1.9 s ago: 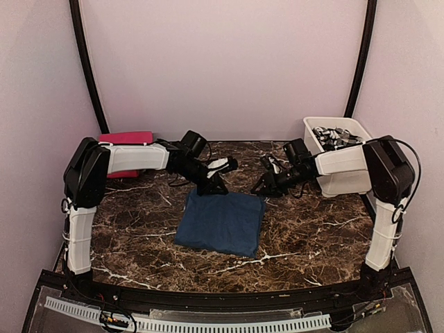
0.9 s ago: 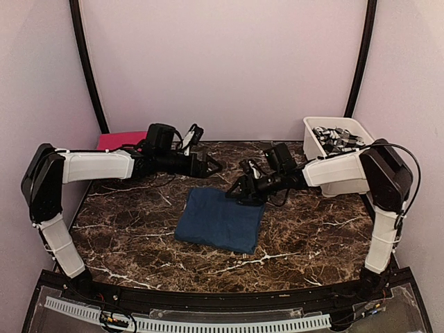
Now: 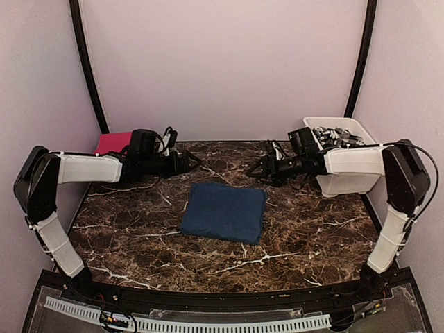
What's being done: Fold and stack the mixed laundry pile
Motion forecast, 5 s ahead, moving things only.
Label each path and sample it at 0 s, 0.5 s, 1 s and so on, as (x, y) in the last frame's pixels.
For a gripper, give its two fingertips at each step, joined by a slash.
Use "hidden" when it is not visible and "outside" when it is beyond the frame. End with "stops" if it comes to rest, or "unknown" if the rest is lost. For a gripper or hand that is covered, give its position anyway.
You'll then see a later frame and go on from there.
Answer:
dark blue t-shirt: (225, 212) (225, 212) (225, 212) (225, 212) (225, 212) (225, 213) (225, 214) (224, 214) (222, 215) (216, 216) (213, 216)
robot's left gripper: (184, 169)/(201, 163) (188, 170)/(211, 176) (199, 184)/(222, 196) (200, 187)/(223, 199) (198, 196)/(220, 209) (221, 219)/(238, 245) (228, 226)/(242, 254) (234, 220)/(249, 248) (214, 215)/(235, 231) (194, 210)/(215, 219) (192, 190)/(210, 203)
robot's right gripper: (247, 175)/(256, 181) (262, 204)/(271, 209) (257, 202)/(265, 207) (260, 222)/(270, 228) (250, 231)/(256, 235) (251, 228)/(253, 230) (249, 234)/(259, 240) (266, 212)/(277, 219) (256, 202)/(264, 206) (243, 220)/(250, 224) (250, 214)/(260, 220)

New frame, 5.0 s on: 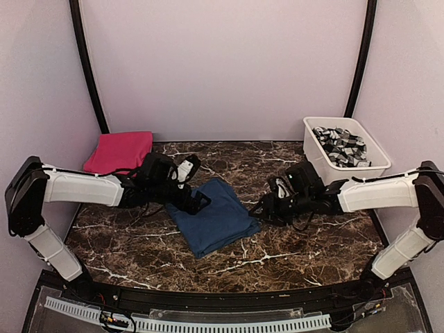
dark blue t-shirt: (213, 216) (213, 216) (212, 212) (212, 209) (212, 209) (211, 207) (239, 215) (278, 221) (266, 220) (242, 218) (222, 216)
robot's left gripper: (192, 190)/(210, 203) (203, 204)/(219, 227) (211, 218)/(224, 246) (229, 222)/(245, 248) (224, 221)/(240, 240) (218, 228)/(219, 230) (231, 221)/(232, 222) (263, 211)/(264, 212) (254, 204)/(254, 204) (211, 211)/(211, 211) (189, 214)/(198, 209)
robot's right gripper: (250, 214)/(260, 220) (252, 223)/(262, 228) (252, 218)/(252, 218) (249, 208)/(250, 208) (249, 205)/(249, 205) (249, 205)/(249, 206) (267, 176)/(282, 191) (309, 162)/(324, 177) (321, 158)/(336, 173) (319, 163)/(333, 177) (315, 173)/(328, 187)

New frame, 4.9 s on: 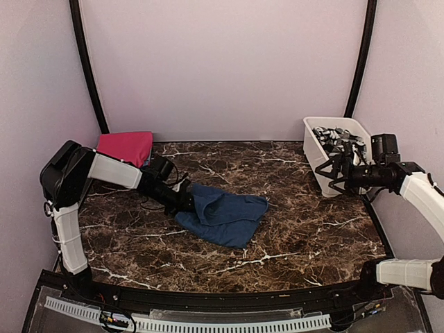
robot's left gripper: (194, 216)/(200, 212) (173, 203)/(189, 199) (174, 197)/(186, 195) (190, 218)/(200, 217) (202, 211)/(203, 211) (197, 185)/(198, 185) (184, 177)/(193, 169) (177, 169)/(187, 162) (173, 178)/(183, 171) (173, 182)/(184, 177) (173, 183)/(184, 178)
robot's right gripper: (316, 170)/(329, 184) (312, 178)/(324, 191) (296, 202)/(306, 209) (277, 218)/(286, 223) (275, 218)/(285, 223) (274, 220)/(283, 224) (264, 212)/(272, 216) (247, 208)/(247, 209) (246, 178)/(248, 179) (242, 195)/(246, 195) (234, 214)/(240, 215)

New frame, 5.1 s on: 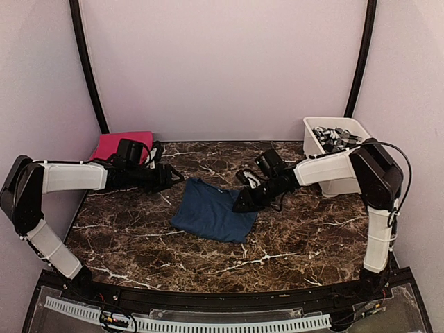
dark blue t-shirt: (216, 212) (216, 210) (216, 210) (216, 210) (219, 210) (225, 219) (227, 222) stops
robot's left gripper: (173, 185)/(184, 179) (173, 193)/(185, 188) (172, 216)/(185, 212) (173, 219)/(184, 216) (179, 216)/(179, 216) (188, 244)/(189, 244) (156, 215)/(175, 203) (141, 206)/(159, 192) (144, 216)/(163, 202) (147, 223)/(165, 208) (163, 228)/(176, 209)
robot's right gripper: (234, 210)/(240, 210) (243, 181)/(252, 184) (243, 233)/(254, 234) (235, 242)/(242, 243) (252, 225)/(253, 225) (262, 250)/(264, 250) (259, 222)/(277, 218) (197, 240)/(209, 227) (183, 253)/(189, 242) (189, 249)/(190, 249) (189, 231)/(189, 230)

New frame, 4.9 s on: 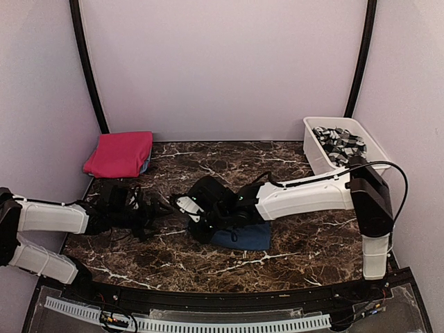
dark blue t-shirt: (230, 221) (228, 221) (226, 223) (219, 221) (205, 193) (171, 160) (154, 148) (142, 141) (131, 140) (122, 146) (117, 150)
robot's left gripper: (160, 230)/(173, 212) (176, 233)/(189, 213) (187, 225)/(196, 212) (190, 211)/(191, 210) (186, 172)/(187, 172) (160, 136)/(161, 136) (146, 122)/(147, 122) (131, 113)/(132, 113) (109, 121)/(110, 121) (96, 129)/(97, 129) (84, 143)/(100, 138)
robot's right gripper: (189, 231)/(189, 231) (185, 231)/(186, 230) (181, 233)/(181, 233) (180, 239)/(191, 226) (215, 224)/(237, 206) (223, 228)/(245, 211) (223, 228)/(245, 211) (223, 228)/(244, 211) (222, 227)/(244, 210) (225, 222)/(247, 207) (229, 218)/(251, 204)

